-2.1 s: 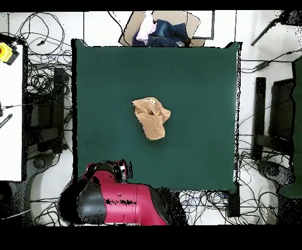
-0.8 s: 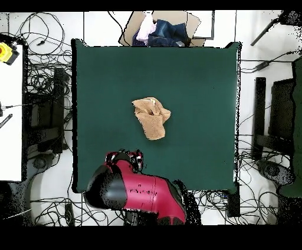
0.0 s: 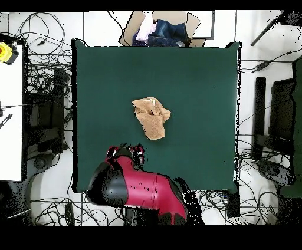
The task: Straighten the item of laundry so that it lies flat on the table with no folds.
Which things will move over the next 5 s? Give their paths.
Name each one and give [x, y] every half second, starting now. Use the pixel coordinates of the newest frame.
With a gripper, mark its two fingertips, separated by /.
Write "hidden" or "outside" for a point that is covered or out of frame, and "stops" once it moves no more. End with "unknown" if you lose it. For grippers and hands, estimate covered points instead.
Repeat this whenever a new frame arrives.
gripper: [128, 142]/[138, 141] [130, 130]/[140, 130] [131, 128]/[140, 128] [132, 125]/[141, 125] [135, 116]/[144, 116] [139, 105]/[148, 106] [139, 98]/[148, 100] [141, 95]/[149, 97] [141, 96]/[149, 98] [139, 97]/[147, 99] [136, 94]/[145, 96]

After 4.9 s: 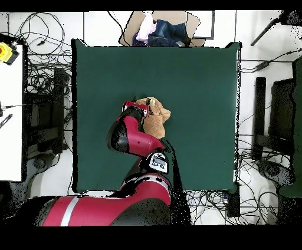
gripper: [138, 96]/[147, 98] [133, 93]/[142, 94] [130, 92]/[138, 93] [125, 89]/[134, 91] [118, 89]/[126, 91] [113, 95]/[122, 97] [116, 97]/[124, 99] [123, 97]/[131, 100] [132, 101]/[140, 103] stops

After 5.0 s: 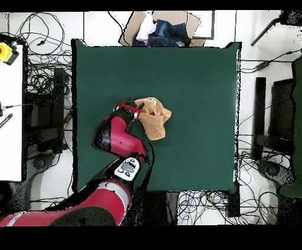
gripper: [134, 100]/[141, 102] [135, 99]/[143, 102] [135, 100]/[143, 103] [135, 103]/[142, 105] [136, 101]/[144, 103] [139, 100]/[146, 102] [140, 99]/[147, 101] [146, 100]/[146, 100] [145, 100]/[147, 101] [145, 98]/[152, 100] [146, 97]/[153, 99]

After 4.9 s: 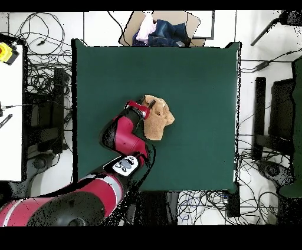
gripper: [146, 97]/[153, 99] [146, 95]/[153, 100] [152, 97]/[157, 104] [154, 95]/[159, 101] [152, 92]/[158, 98] [144, 95]/[151, 99] [138, 96]/[145, 99] [130, 98]/[137, 102] [137, 104]/[144, 107] [146, 104]/[152, 107] [154, 101]/[161, 104]

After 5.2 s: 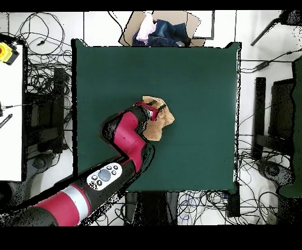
gripper: [157, 101]/[164, 103] [161, 102]/[168, 105] [160, 103]/[167, 105] [156, 101]/[163, 102] [152, 99]/[160, 100] [148, 97]/[155, 98] [146, 96]/[153, 97] [145, 96]/[153, 97] [146, 97]/[153, 97] [150, 97]/[150, 97] [150, 97]/[150, 97]

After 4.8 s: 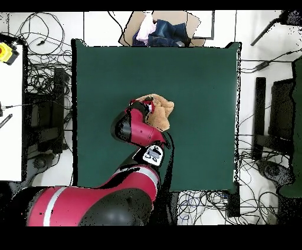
gripper: [150, 97]/[150, 97] [149, 99]/[149, 99] [149, 101]/[149, 101] [149, 103]/[149, 103] [145, 106]/[145, 106] [142, 112]/[142, 112] [140, 117]/[140, 117] [140, 120]/[140, 120] [137, 120]/[138, 120] [133, 118]/[142, 119] [134, 116]/[143, 116]

